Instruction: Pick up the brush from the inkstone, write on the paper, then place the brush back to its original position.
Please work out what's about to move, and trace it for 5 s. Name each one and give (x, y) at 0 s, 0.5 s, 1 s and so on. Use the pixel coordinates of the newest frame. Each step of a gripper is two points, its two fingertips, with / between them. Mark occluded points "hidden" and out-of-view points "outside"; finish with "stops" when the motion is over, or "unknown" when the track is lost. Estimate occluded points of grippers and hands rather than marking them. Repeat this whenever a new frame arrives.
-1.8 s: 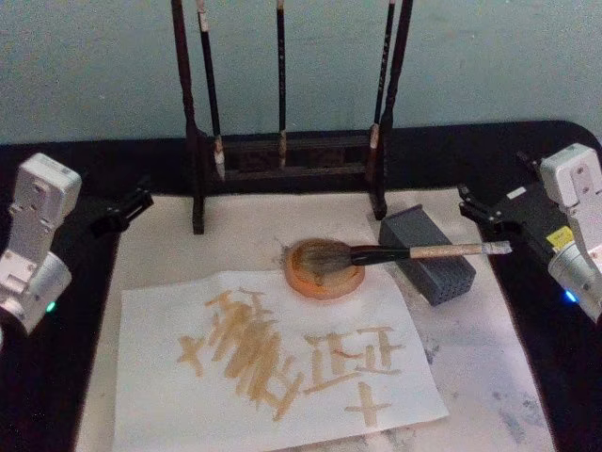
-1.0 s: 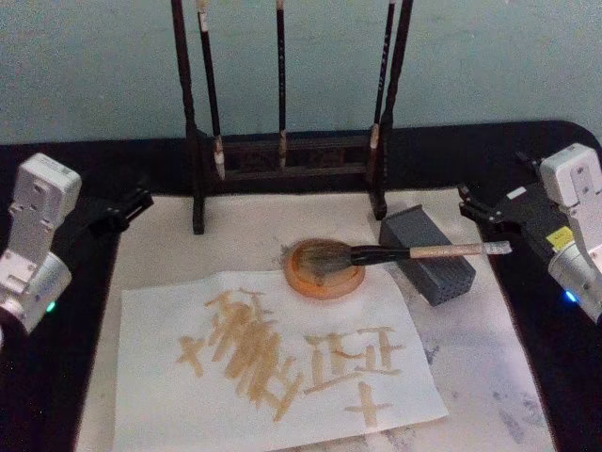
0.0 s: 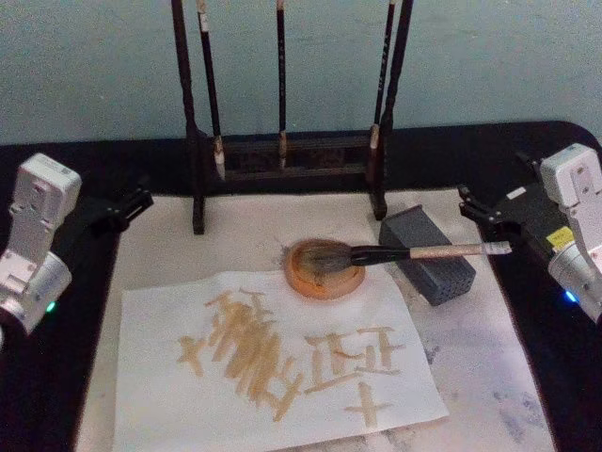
robot's right gripper: (463, 192)/(518, 161) (469, 195)/(524, 166) (485, 219)/(545, 189) (492, 243)/(552, 216) (484, 255)/(533, 242) (496, 254)/(542, 248) (492, 254)/(533, 255) (483, 249)/(520, 254) (474, 249)/(507, 255) (470, 244)/(502, 253) (464, 241)/(495, 250)

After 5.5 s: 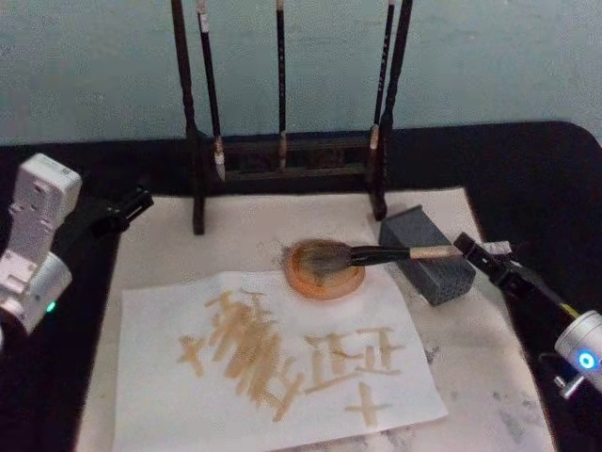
large calligraphy brush: (393, 253) (393, 255) (394, 256) (394, 257) (394, 254) (393, 251) (392, 244) (379, 240) (357, 248) (334, 258) (317, 282)
robot's right gripper: (463, 243)/(493, 253) (466, 243)/(490, 251) (473, 245)/(484, 248) (474, 245)/(483, 249) (475, 240)/(484, 242) (474, 234)/(482, 235) (471, 224)/(477, 224) (459, 216)/(465, 215) (428, 215)/(436, 212) (391, 228)/(399, 221) (356, 260)/(364, 248)

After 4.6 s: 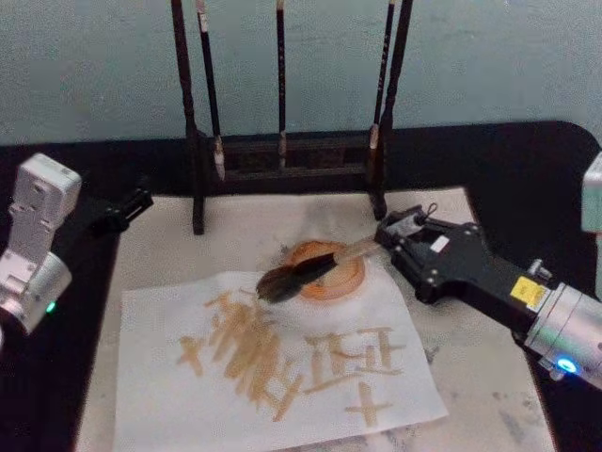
large calligraphy brush: (329, 260) (314, 287) (296, 322) (302, 330) (326, 326) (346, 321) (334, 319) (323, 316) (319, 324) (339, 332) (378, 313)
robot's right gripper: (384, 232)/(393, 224) (350, 269)/(358, 256) (327, 303)/(333, 289) (335, 307)/(341, 294) (367, 299)/(374, 287) (401, 295)/(407, 284) (429, 278)/(436, 267) (388, 274)/(394, 262) (354, 305)/(360, 293) (389, 307)/(394, 296) (438, 292)/(444, 281)

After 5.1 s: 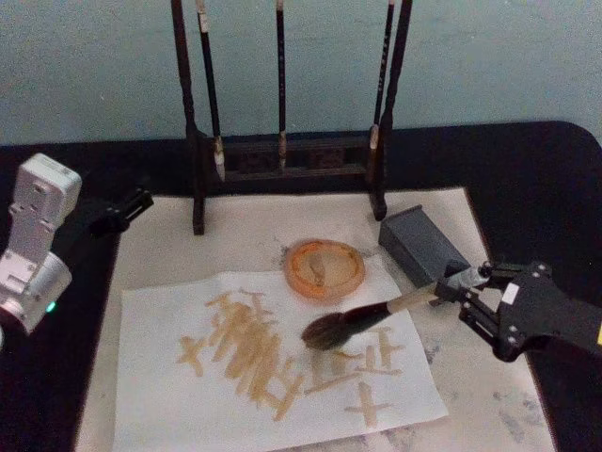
large calligraphy brush: (385, 309) (346, 308) (311, 347) (325, 352) (359, 336) (380, 314) (365, 260) (375, 236) (384, 217) (388, 220) (390, 221)
robot's right gripper: (443, 287)/(449, 275) (408, 284)/(414, 272) (366, 318)/(371, 305) (379, 323)/(384, 311) (414, 308)/(420, 297) (443, 285)/(448, 276) (438, 224)/(442, 216) (447, 179)/(451, 173) (456, 178)/(459, 174) (458, 181)/(461, 178) (459, 186)/(462, 184)

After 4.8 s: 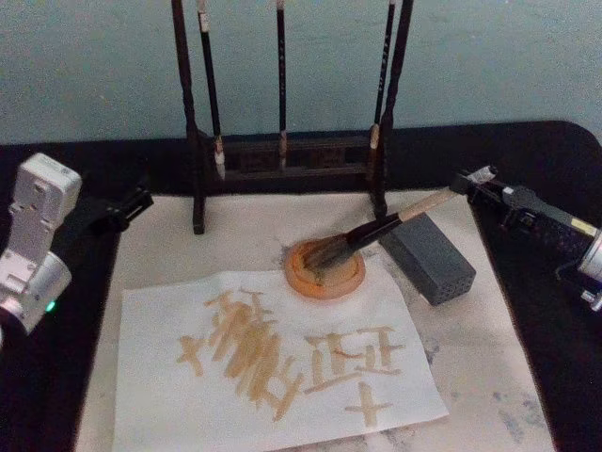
large calligraphy brush: (389, 221) (392, 221) (395, 220) (397, 222) (399, 225) (400, 228) (400, 234) (399, 239) (396, 243) stops
robot's right gripper: (458, 184)/(461, 181) (461, 189)/(465, 187) (463, 188)/(467, 187) (456, 190)/(468, 185) (453, 199)/(476, 191) (454, 202)/(480, 194) (457, 203)/(483, 195) (467, 207)/(493, 200) (475, 205)/(503, 197) (489, 197)/(521, 182) (483, 206)/(520, 176)

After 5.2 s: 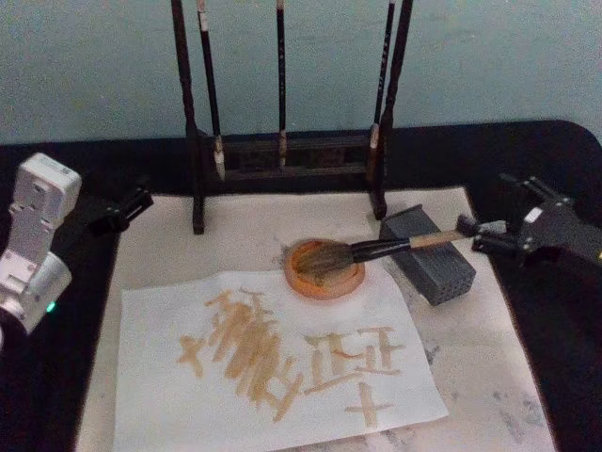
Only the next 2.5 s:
robot's right gripper: (461, 225)/(500, 185) (413, 279)/(449, 221) (373, 316)/(406, 253) (359, 320)/(393, 260) stops

